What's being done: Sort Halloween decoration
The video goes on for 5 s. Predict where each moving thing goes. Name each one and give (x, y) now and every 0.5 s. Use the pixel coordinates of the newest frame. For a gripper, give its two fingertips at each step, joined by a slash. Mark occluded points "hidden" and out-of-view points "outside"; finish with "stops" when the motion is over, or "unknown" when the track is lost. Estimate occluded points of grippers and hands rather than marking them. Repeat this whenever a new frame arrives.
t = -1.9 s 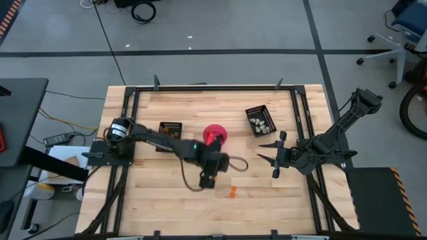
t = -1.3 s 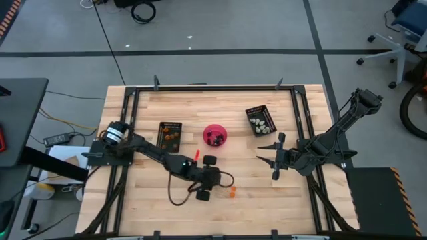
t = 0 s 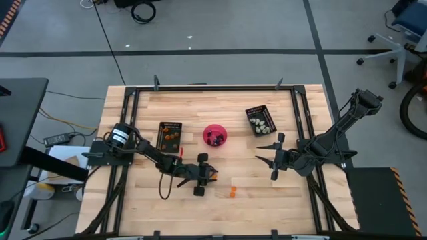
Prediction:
robot's left gripper: (217, 174)/(216, 180) (216, 177)/(216, 179) (215, 175)/(214, 177) (210, 167)/(210, 169) (188, 153)/(188, 154) (176, 165)/(176, 166) (157, 188)/(157, 190) (157, 185)/(159, 191) (162, 184)/(164, 191) (163, 186)/(164, 190) (162, 188)/(162, 188)

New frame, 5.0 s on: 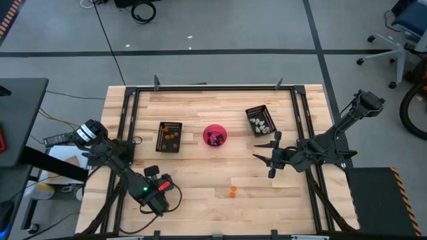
robot's left gripper: (162, 188)/(162, 188) (164, 184)/(164, 185) (156, 185)/(156, 187) (157, 181)/(158, 188) (157, 181)/(158, 187) (158, 184)/(158, 185) (166, 182)/(166, 183) (173, 178)/(173, 178) (171, 176)/(171, 177) (164, 179)/(164, 180) (180, 176)/(180, 177)

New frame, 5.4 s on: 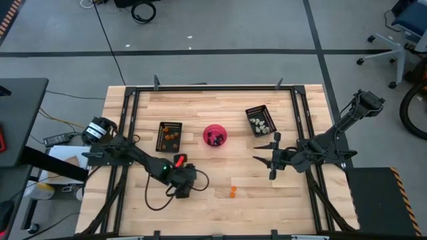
robot's left gripper: (191, 176)/(191, 176) (210, 169)/(210, 170) (212, 170)/(212, 170) (213, 176)/(213, 177) (211, 173)/(211, 175) (210, 169)/(211, 175) (210, 172)/(210, 174) (210, 173)/(210, 174) (208, 170)/(208, 172) (203, 163)/(203, 165) (184, 144)/(185, 146)

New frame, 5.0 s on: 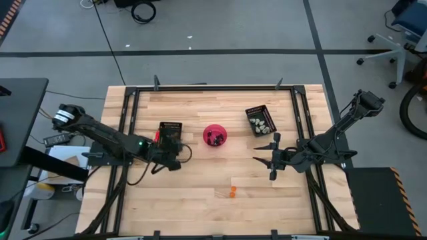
small orange pumpkin: (234, 189) (234, 189) (234, 189) (234, 189) (234, 189) (233, 187) (233, 185) (233, 184) (234, 182) (230, 180) hidden
robot's left gripper: (184, 144)/(185, 146) (176, 136)/(178, 140) (198, 146)/(199, 151) (217, 163)/(217, 168) (233, 180)/(232, 189) (240, 184)/(238, 194) (238, 180)/(237, 189) (237, 180)/(236, 187) (235, 183)/(235, 184) (232, 181)/(232, 183) (218, 177)/(218, 178)

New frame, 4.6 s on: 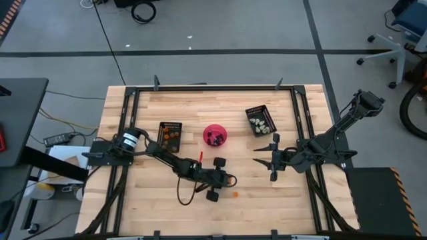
small orange pumpkin: (229, 180) hidden hidden hidden hidden hidden (200, 167) (200, 167) (200, 167) (202, 167) (201, 164)
robot's left gripper: (230, 180)/(230, 182) (216, 176)/(216, 177) (214, 174)/(214, 175) (209, 173)/(209, 174) (207, 173)/(207, 173) (205, 176)/(205, 176) (199, 175)/(199, 175) (198, 167)/(200, 173) (201, 167)/(203, 172) (204, 170)/(204, 171) (205, 168)/(205, 169)

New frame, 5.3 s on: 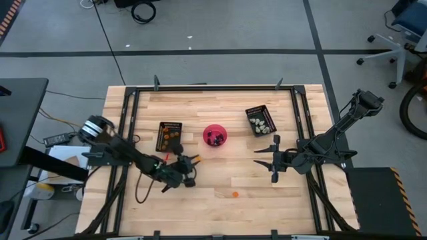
small orange pumpkin: (198, 159) (175, 138) hidden hidden (175, 141) stops
robot's left gripper: (201, 160)/(201, 161) (179, 140)/(180, 141) (174, 137)/(178, 140) (196, 150)/(199, 156) (215, 172)/(215, 179) (234, 184)/(234, 193) (238, 189)/(238, 199) (237, 193)/(237, 197) (237, 194)/(237, 195) (236, 192)/(236, 193) (238, 188)/(238, 196)

